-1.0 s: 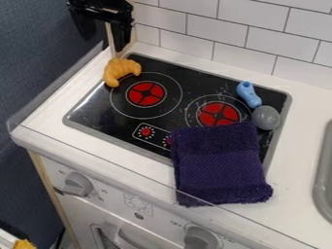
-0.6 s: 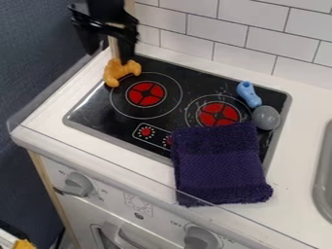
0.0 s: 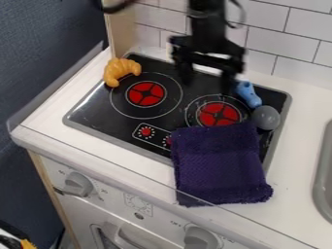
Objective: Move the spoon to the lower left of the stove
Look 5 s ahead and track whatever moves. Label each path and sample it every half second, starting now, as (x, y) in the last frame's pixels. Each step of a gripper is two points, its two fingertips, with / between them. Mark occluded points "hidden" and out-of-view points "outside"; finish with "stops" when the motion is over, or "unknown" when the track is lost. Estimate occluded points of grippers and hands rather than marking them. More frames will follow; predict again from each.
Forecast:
gray spoon with blue handle: (258, 107) (256, 105) (248, 101) (249, 100) (239, 90) (169, 81) (99, 103) (93, 108) (90, 112) stops
black robot gripper: (186, 85)/(226, 95) (236, 93)/(278, 102) (245, 95)/(277, 103) (245, 97)/(263, 102) (237, 87)/(256, 93) (169, 75)/(186, 82) (99, 97)/(115, 103) (93, 103)/(110, 110) (81, 88)/(117, 100) (79, 69)/(117, 84) (78, 63)/(116, 77)

